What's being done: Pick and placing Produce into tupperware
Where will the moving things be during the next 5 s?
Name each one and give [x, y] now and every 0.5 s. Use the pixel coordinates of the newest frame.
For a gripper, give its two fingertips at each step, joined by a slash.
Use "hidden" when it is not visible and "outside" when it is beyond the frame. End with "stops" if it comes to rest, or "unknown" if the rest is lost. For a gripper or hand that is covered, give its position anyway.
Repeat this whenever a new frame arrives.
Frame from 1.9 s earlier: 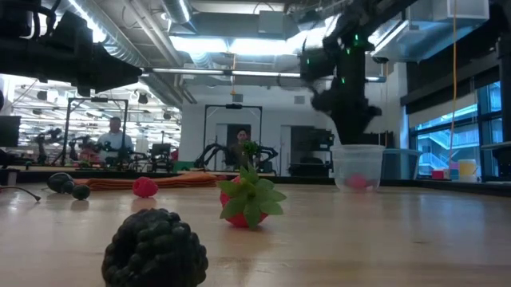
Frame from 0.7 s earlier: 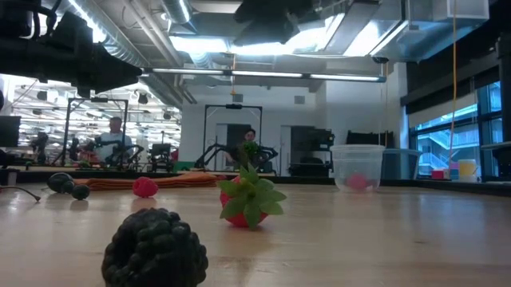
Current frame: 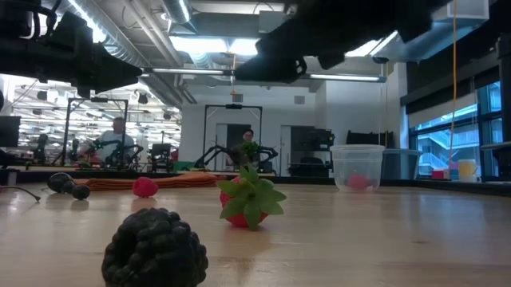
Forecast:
strawberry with green leaves: [249, 199] [248, 198] [247, 197] [243, 196] [237, 194] [264, 141] [313, 53] [345, 88] [359, 136] [363, 152] [363, 157]
robot's right gripper: [255, 52]/[235, 75] [233, 118]/[202, 128] [246, 220]/[207, 202] [241, 231]/[211, 216] [233, 228]/[218, 221] [229, 118]/[223, 130] [300, 18]/[303, 31] [336, 92]/[344, 96] [349, 144]/[356, 146] [354, 165]/[362, 166] [350, 165]/[358, 166]

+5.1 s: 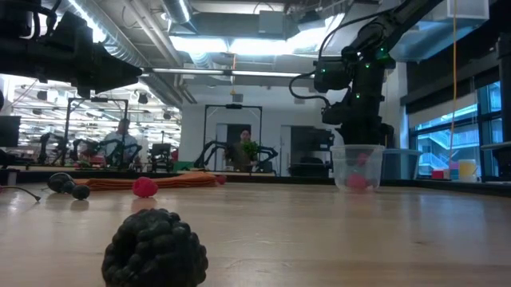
strawberry with green leaves: [363, 158] [364, 175] [364, 175] [364, 175] [364, 175] [364, 175] hidden hidden hidden hidden [364, 175]
blackberry: [155, 251] [155, 251] [155, 251] [155, 251] [155, 251] [155, 251] [150, 249] [153, 229] [192, 192] [265, 158] [339, 125]
robot's right gripper: [350, 165]/[358, 166] [344, 155]/[356, 158] [280, 52]/[285, 66] outside outside/[210, 18] [149, 63]/[92, 108] outside/[102, 277] outside [169, 46]/[167, 65] [308, 27]/[313, 35] [348, 112]/[354, 114]

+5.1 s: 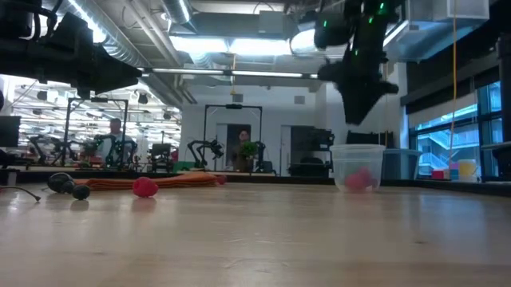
blackberry: [354, 118] [356, 149] [359, 174] [360, 183] stops
robot's left gripper: [139, 81]/[142, 76] [139, 81]/[142, 76] [139, 81]/[142, 76] [139, 81]/[142, 76] [139, 81]/[142, 74] [139, 81]/[142, 74] [142, 79]/[142, 66] [144, 68]/[141, 56] [163, 89]/[167, 74] [166, 147]/[182, 140] [134, 186]/[155, 187]
robot's right gripper: [349, 124]/[356, 125] [351, 165]/[358, 165] [349, 168]/[357, 168] [344, 154]/[356, 154] [301, 36]/[310, 45] outside [376, 7]/[373, 22] [375, 5]/[374, 21] [372, 11]/[373, 25] [372, 16]/[373, 28] [373, 27]/[374, 38]

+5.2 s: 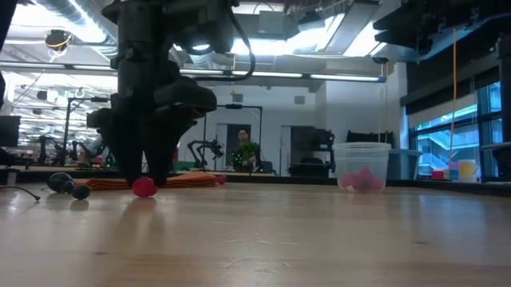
red raspberry: [145, 187] [144, 187] [143, 188] [163, 171] [253, 95] [307, 45] [341, 62] [365, 36] [369, 29] [376, 20] [378, 19]
robot's left gripper: [137, 186]/[158, 187] [132, 197]/[152, 200] [136, 198]/[148, 200] [145, 193]/[153, 193] [294, 69]/[298, 58] [318, 38]/[321, 33] [347, 73]/[350, 70] [367, 35]/[371, 35] [369, 30]/[373, 30] [377, 19]/[382, 19] [377, 20]/[381, 20]
robot's right gripper: [373, 28]/[374, 38] [373, 28]/[374, 39] [373, 29]/[374, 39] [374, 34]/[375, 43] [373, 31]/[374, 41] [373, 31]/[374, 40] [374, 29]/[374, 40] [375, 18]/[374, 39] [376, 6]/[374, 30] [368, 10]/[367, 33] [368, 16]/[367, 27]

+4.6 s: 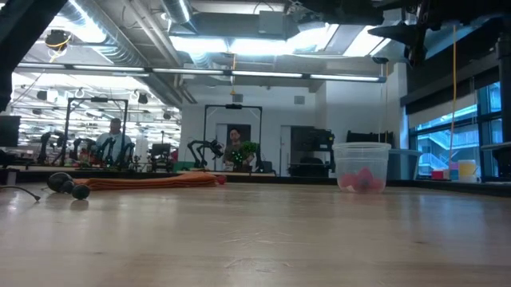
red raspberry: [378, 18] [378, 19] [378, 21] [366, 49] [354, 85] [355, 123] [358, 152] [345, 169] stops
robot's left gripper: [377, 20]/[382, 19] [377, 20]/[381, 20] [376, 21]/[382, 21] [359, 26]/[373, 15] [294, 59]/[305, 49] [245, 94]/[254, 84] [204, 120]/[213, 112] [197, 128]/[204, 120] [169, 124]/[173, 110] [129, 133]/[138, 125] [102, 175]/[108, 175]
robot's right gripper: [368, 12]/[367, 32] [368, 16]/[367, 28] [368, 17]/[367, 28] [362, 29]/[363, 39] [343, 83]/[346, 90] [348, 124]/[353, 128] [353, 152]/[359, 155] [349, 151]/[360, 156] [310, 68]/[317, 78] [303, 48]/[308, 58] [304, 53]/[310, 62]

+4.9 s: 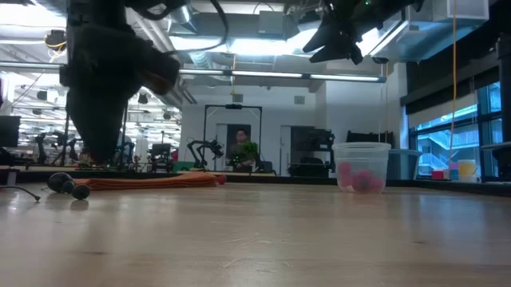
robot's left gripper: [104, 165]/[110, 162] [80, 196]/[84, 199] [75, 205]/[76, 208] [77, 206]/[77, 207] [145, 141]/[146, 141] [244, 37]/[245, 36] [265, 9]/[265, 9] [264, 10]/[265, 10] [267, 3]/[267, 2] [267, 2]/[268, 2] outside
robot's right gripper: [304, 52]/[310, 61] [304, 53]/[310, 62] [304, 53]/[310, 62] [305, 54]/[311, 63] [303, 37]/[308, 54] outside/[293, 21] outside/[276, 17] outside/[262, 19] outside/[259, 10] outside/[259, 6] outside/[259, 4]

